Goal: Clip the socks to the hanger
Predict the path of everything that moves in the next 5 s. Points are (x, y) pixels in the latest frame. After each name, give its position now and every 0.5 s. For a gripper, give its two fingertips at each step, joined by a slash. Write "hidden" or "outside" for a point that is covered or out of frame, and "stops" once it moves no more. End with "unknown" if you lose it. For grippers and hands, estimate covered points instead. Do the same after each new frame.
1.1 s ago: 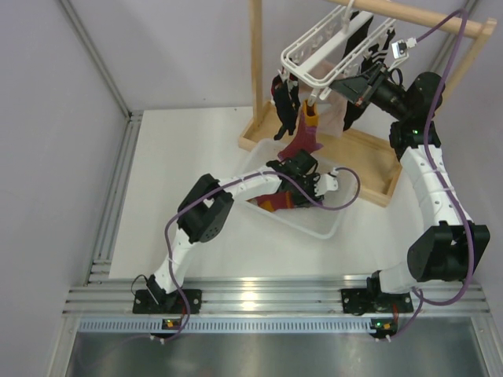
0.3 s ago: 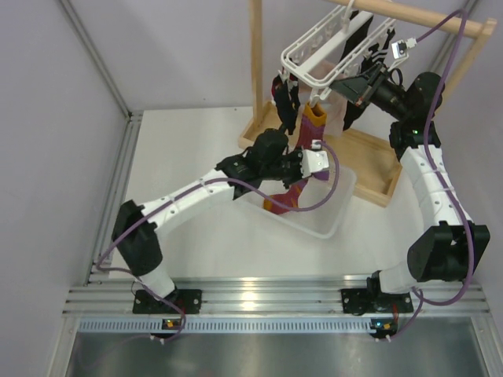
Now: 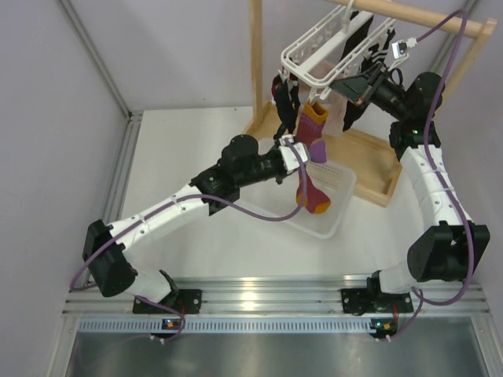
maroon sock with purple and orange ends: (313, 181) (309, 147) (322, 150) (315, 139) (302, 135) (303, 133) (303, 132) (305, 132) (309, 132) (314, 131) (318, 130)
maroon sock with orange cuff: (309, 130) (305, 133) (304, 137) (297, 134) (292, 132) (295, 130) (294, 128) (295, 130) stops
robot's left gripper: (307, 158)/(307, 158) (310, 131)/(310, 131) (333, 125)/(333, 125) (317, 108)/(317, 108) (307, 102)/(307, 102) (311, 103)/(311, 103) (310, 103)/(310, 103) (309, 104)/(309, 104) (318, 103)/(318, 103) (319, 100)/(319, 100) (312, 98)/(322, 109)

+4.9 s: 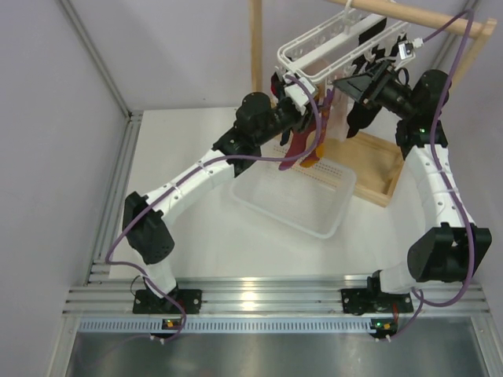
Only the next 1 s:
robot's left gripper: (315, 96)/(323, 106) (282, 113)/(304, 137) (223, 139)/(247, 151)
robot's right gripper: (334, 82)/(339, 86) (334, 100)/(346, 101) (331, 154)/(349, 145)

